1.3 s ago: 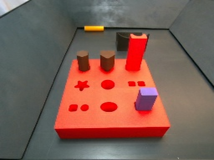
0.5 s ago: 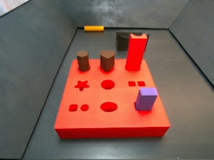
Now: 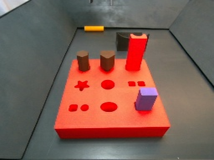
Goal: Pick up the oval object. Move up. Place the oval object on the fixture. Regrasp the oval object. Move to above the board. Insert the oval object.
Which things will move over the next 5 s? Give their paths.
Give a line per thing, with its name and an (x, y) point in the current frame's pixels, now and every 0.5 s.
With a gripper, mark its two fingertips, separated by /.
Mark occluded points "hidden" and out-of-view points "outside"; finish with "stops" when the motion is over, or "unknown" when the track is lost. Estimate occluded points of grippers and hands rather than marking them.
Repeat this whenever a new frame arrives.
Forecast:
gripper: (111, 5)/(93, 3) (110, 9)/(94, 5) (113, 14)/(100, 10) (116, 18)/(106, 13) (115, 19)/(107, 14) (112, 21)/(107, 16) (107, 27)/(102, 21) (105, 30)/(101, 24) (105, 29)/(101, 23) (102, 29)/(100, 23) (100, 33)/(99, 26)

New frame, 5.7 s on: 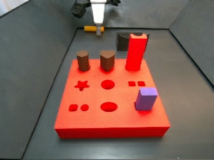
yellow oval peg: (94, 29) (94, 29) (93, 29) (92, 31) (91, 30) (91, 25) (92, 19) (91, 11) (91, 5) hidden hidden
gripper: (99, 35)/(99, 28) (98, 36)/(99, 30) (97, 37)/(99, 30) (98, 35)/(99, 32) (97, 35)/(98, 32) (99, 31)/(100, 28) (98, 23)/(99, 21) (99, 15)/(100, 13) (98, 6)/(99, 4) outside outside

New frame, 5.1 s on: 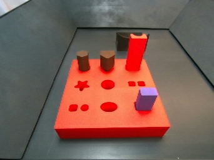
yellow oval peg: hidden (108, 0) (117, 0) (129, 0) (133, 1) (133, 9) (133, 17) (132, 27) (131, 33) (131, 37) (131, 37)
gripper: outside outside outside (137, 1)/(127, 2) (139, 2)/(129, 2) (137, 8)/(128, 8) (136, 25)/(127, 25) (135, 38)/(127, 38) (141, 40)/(123, 39) (144, 27)/(124, 27) (148, 15)/(127, 14)

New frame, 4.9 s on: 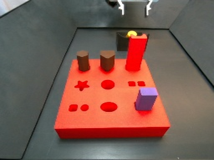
yellow oval peg: (131, 37) (131, 37) (131, 37) (131, 37) (131, 37) (131, 37) (131, 37) (131, 37) (131, 37) (131, 37) (133, 30)
gripper: (147, 16)/(126, 16) (152, 2)/(128, 0) (153, 2)/outside (152, 1)/outside outside outside outside (145, 9)/(123, 8) (142, 25)/(122, 25) (141, 35)/(122, 36) (137, 30)/(129, 31)

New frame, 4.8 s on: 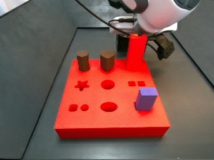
yellow oval peg: (131, 36) (134, 21) (136, 7) hidden hidden hidden hidden hidden hidden (111, 56) (112, 73)
gripper: (136, 36)/(128, 36) (139, 21)/(130, 22) (143, 4)/(133, 5) outside outside outside outside outside outside (122, 46)/(99, 46) (132, 75)/(112, 74)

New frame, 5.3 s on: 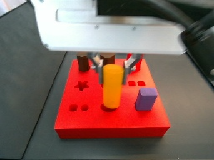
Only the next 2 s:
yellow oval peg: (112, 87) (108, 90) (112, 89) (106, 93) (104, 106)
red peg board: (110, 95) (110, 95) (110, 95) (108, 95) (107, 97)
gripper: (123, 82)/(103, 82) (118, 85)/(99, 84) (122, 84)/(103, 84) (116, 88)/(98, 89) (114, 102)/(97, 103)

